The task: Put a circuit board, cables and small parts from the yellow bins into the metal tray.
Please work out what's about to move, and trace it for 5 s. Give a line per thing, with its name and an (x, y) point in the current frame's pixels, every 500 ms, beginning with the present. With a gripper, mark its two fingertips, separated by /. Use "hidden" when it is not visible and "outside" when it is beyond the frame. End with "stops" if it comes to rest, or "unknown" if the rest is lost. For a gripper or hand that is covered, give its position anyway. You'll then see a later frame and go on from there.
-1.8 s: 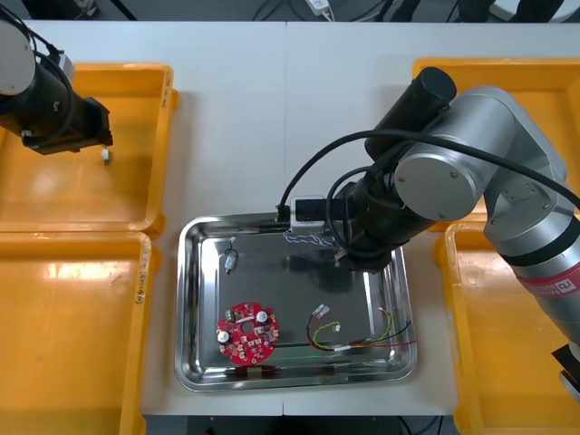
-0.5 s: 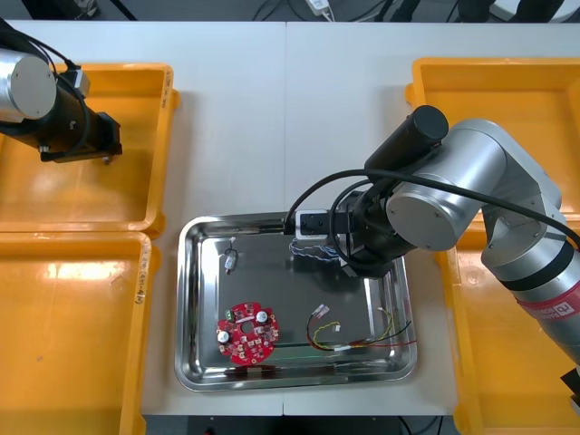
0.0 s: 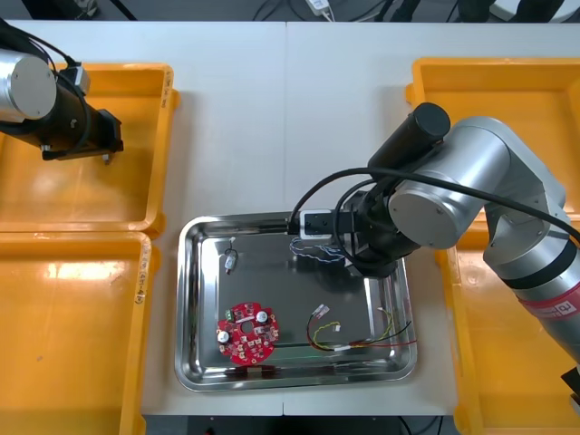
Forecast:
small white part with black wires: (101, 147) (101, 147) (101, 147) (101, 147) (96, 144) (88, 141) hidden hidden hidden hidden hidden
robot's left gripper: (120, 147)/(94, 151) (123, 151)/(97, 155) (121, 154)/(102, 156) (115, 154)/(109, 155) (112, 162)/(106, 163) (103, 150)/(96, 150) (126, 144)/(119, 143) (184, 148)/(177, 149) (242, 182)/(235, 183) (248, 229)/(241, 230) (261, 245)/(254, 246)
robot's right gripper: (348, 263)/(346, 233) (377, 249)/(376, 218) (409, 203)/(421, 174) (470, 179)/(496, 161) (512, 161)/(545, 152) (551, 175)/outside (559, 196)/outside stops

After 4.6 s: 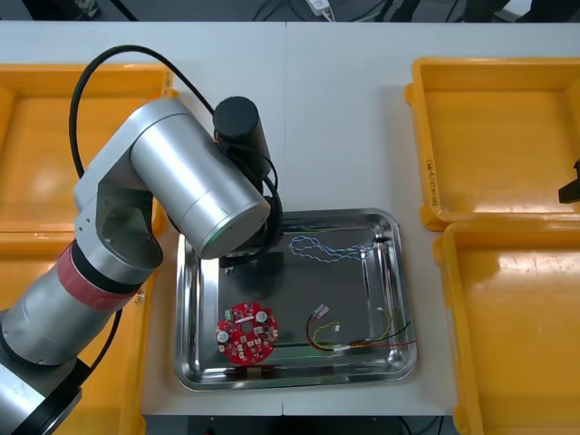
robot's left gripper: (251, 233)/(244, 234) (262, 248)/(255, 249) (265, 254)/(258, 255) (277, 252)/(247, 256) (280, 250)/(250, 253) (287, 245)/(257, 249) (283, 250)/(254, 254) (282, 250)/(253, 254) (283, 250)/(254, 254) (283, 248)/(255, 252) (280, 250)/(250, 253)

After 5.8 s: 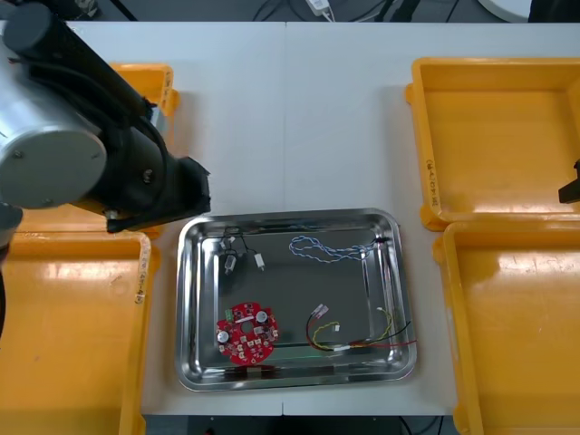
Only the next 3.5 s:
robot's left gripper: (207, 205)/(175, 214) (146, 175)/(112, 187) (85, 160)/(50, 168) (35, 163)/outside (16, 201)/outside (5, 212)/outside outside outside

